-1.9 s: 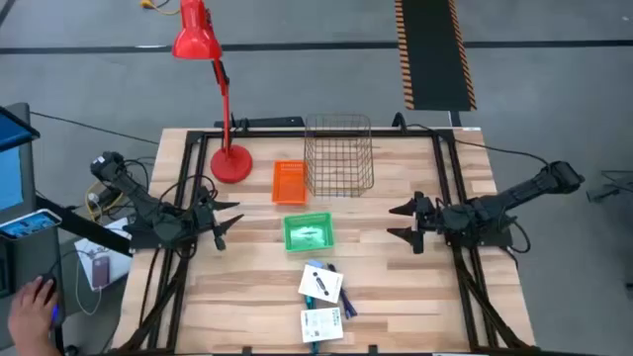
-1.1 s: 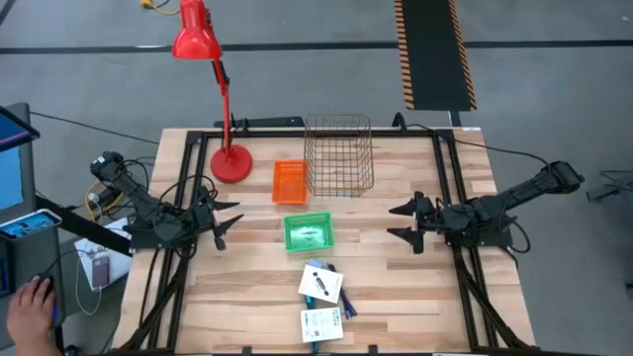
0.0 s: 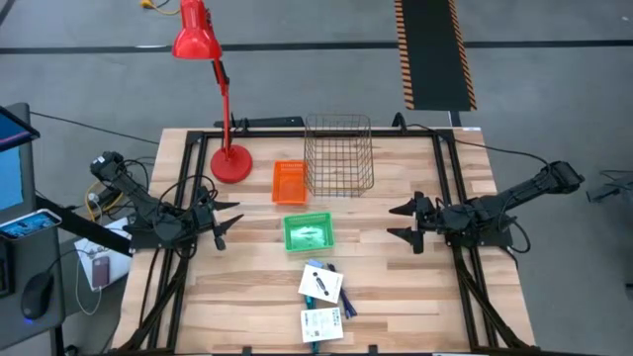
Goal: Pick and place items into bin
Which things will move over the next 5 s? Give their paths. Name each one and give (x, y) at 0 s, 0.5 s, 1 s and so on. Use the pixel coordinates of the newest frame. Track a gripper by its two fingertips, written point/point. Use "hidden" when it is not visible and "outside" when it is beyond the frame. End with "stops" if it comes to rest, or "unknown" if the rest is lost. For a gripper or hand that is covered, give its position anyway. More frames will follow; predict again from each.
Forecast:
robot's left gripper: (241, 204)/(244, 214) (241, 204)/(244, 214) (241, 204)/(244, 214) (241, 204)/(244, 214) (241, 204)/(244, 214) (241, 204)/(244, 215) (233, 227)/(230, 240) (242, 242)/(242, 253) (263, 249)/(262, 259) (273, 248)/(271, 257) (273, 248)/(272, 257)

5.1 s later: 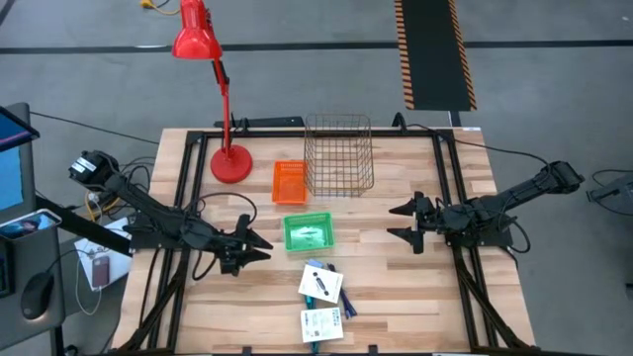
robot's left gripper: (273, 249)/(272, 257) (273, 252)/(271, 260) (274, 248)/(272, 256) (273, 254)/(271, 261) (274, 263)/(270, 270) (287, 287)/(282, 292) (291, 286)/(286, 289) (292, 276)/(287, 277) (292, 277)/(286, 278) (292, 276)/(286, 277) (295, 254)/(292, 259)

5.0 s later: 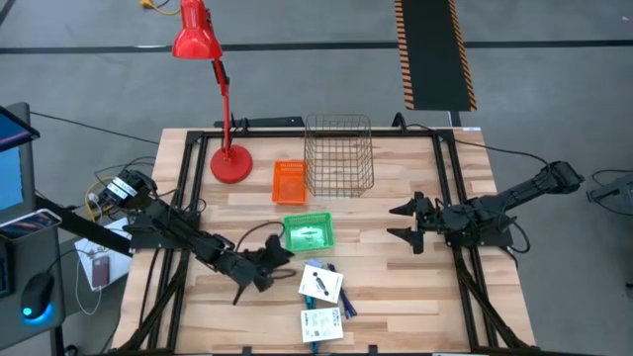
robot's left gripper: (295, 254)/(292, 259) (283, 239)/(282, 247) (279, 253)/(276, 262) (289, 270)/(285, 276) (298, 289)/(294, 293) (303, 304)/(299, 308) (301, 311)/(296, 316) (298, 318)/(293, 322) (293, 324)/(287, 326) (299, 329)/(293, 330) (303, 325)/(297, 326)

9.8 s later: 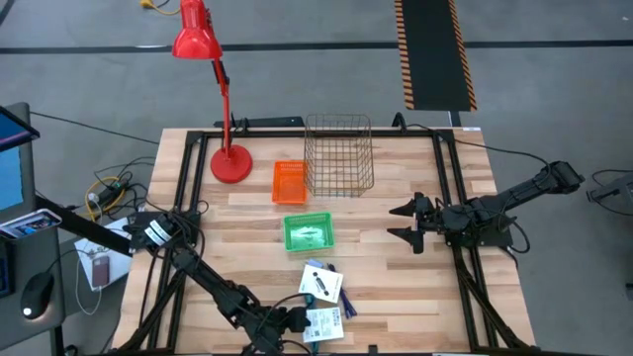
white box with printed label: (321, 324) (322, 325) (322, 327) (322, 327) (322, 327) (323, 326) (324, 322) (323, 310) (320, 294) (316, 273) (311, 253)
robot's left gripper: (310, 322)/(304, 323) (308, 323)/(306, 323) (307, 324)/(305, 324) (307, 325)/(305, 325) (307, 326)/(305, 326) (305, 329)/(304, 329) (307, 321)/(307, 321) (306, 311)/(305, 311) (302, 297)/(301, 297) (294, 282)/(293, 282) (291, 259)/(290, 260)

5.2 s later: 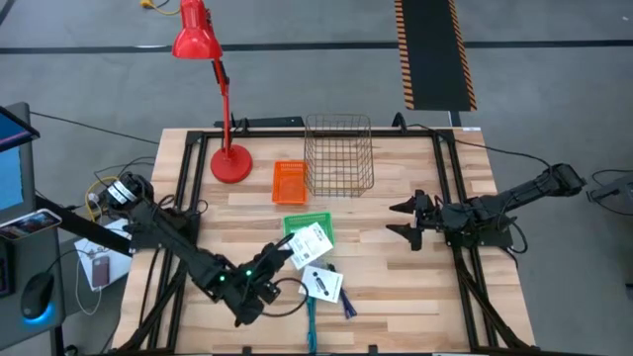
white box with printed label: (309, 245) (297, 213) (280, 180) (278, 175) (287, 189) (296, 204) (303, 223) (310, 234) (310, 234) (309, 232) (308, 229)
robot's left gripper: (293, 251)/(292, 252) (285, 223)/(284, 224) (270, 187)/(270, 189) (265, 180)/(266, 182) (268, 187)/(268, 188) (285, 214)/(285, 215) (289, 228)/(288, 229) (297, 239)/(296, 240) (297, 237)/(296, 238) (298, 235)/(296, 238) (296, 227)/(294, 229)

